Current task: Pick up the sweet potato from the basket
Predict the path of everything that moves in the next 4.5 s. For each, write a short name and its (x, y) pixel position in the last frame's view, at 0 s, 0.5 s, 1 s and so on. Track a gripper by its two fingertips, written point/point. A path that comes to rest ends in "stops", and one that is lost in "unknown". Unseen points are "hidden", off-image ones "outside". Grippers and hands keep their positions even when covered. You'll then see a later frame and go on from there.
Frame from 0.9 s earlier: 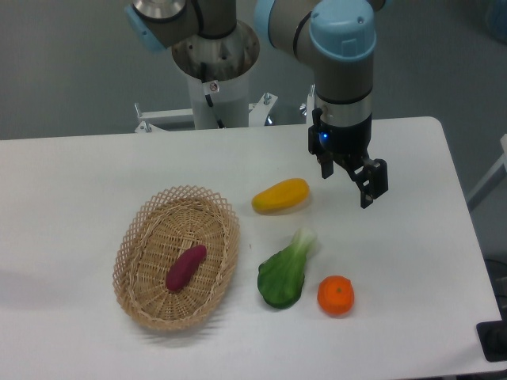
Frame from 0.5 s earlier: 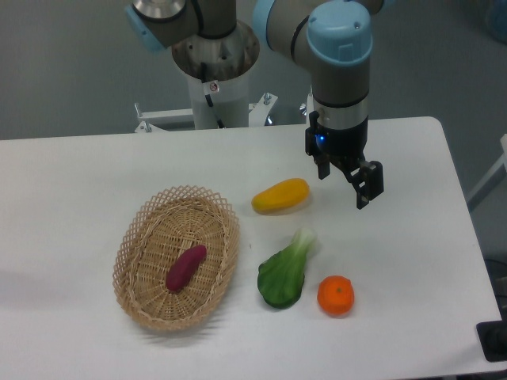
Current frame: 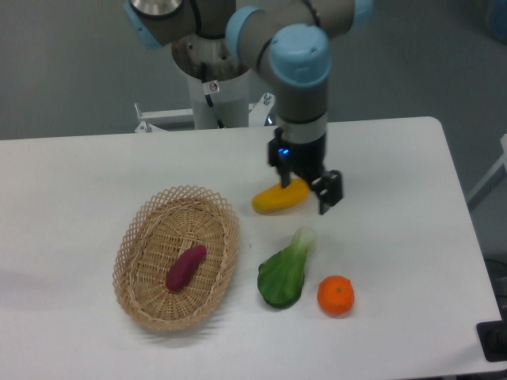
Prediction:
purple sweet potato: (185, 268) (185, 268) (185, 268) (185, 268) (186, 268) (188, 270) (190, 271) (242, 266) (320, 241) (363, 217)
gripper: (325, 209)/(290, 185) (250, 234)/(211, 216) (210, 253)/(172, 236) (202, 259)/(166, 241) (201, 273)/(166, 255) (198, 274)/(172, 260) (191, 275)/(180, 268) (219, 277)/(207, 270) (340, 242)/(328, 235) (384, 211)/(372, 203)

